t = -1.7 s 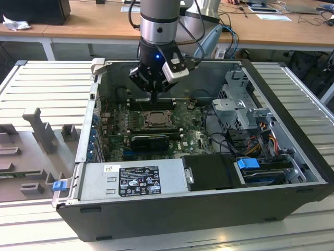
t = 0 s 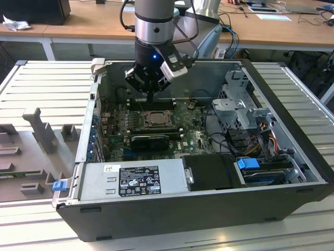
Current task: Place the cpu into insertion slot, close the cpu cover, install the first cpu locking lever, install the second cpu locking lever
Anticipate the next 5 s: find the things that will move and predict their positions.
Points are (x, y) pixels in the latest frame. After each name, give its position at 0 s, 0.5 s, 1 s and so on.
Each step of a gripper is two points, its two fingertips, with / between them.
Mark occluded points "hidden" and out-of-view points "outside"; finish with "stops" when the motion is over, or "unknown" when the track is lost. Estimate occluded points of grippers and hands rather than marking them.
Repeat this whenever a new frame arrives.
metal CPU locking lever: (139, 104) (139, 104) (139, 104) (139, 104) (139, 104) (139, 104) (139, 104) (140, 103) (142, 103) (150, 104) (155, 106)
gripper: (149, 103)/(149, 103) (144, 103)/(144, 103) (135, 104)/(135, 104) (132, 103)/(131, 103) (131, 101)/(131, 101) (131, 100)/(131, 100) (131, 99)/(131, 99) (133, 98)/(133, 98) (139, 98)/(139, 98) (144, 98)/(144, 98) (148, 99)/(148, 99)

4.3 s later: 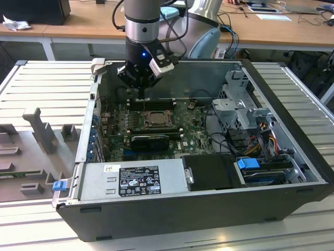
metal CPU locking lever: (144, 102) (155, 106) (155, 106) (155, 106) (155, 106) (155, 106) (155, 106) (155, 107) (155, 107) stops
gripper: (142, 98)/(142, 98) (148, 98)/(148, 98) (148, 101)/(148, 101) (150, 103)/(150, 103) (153, 104)/(153, 104) (154, 104)/(154, 104) (155, 104)/(155, 104) (156, 104)/(156, 104) (158, 104)/(158, 104) (160, 106)/(160, 106) (161, 107)/(160, 107)

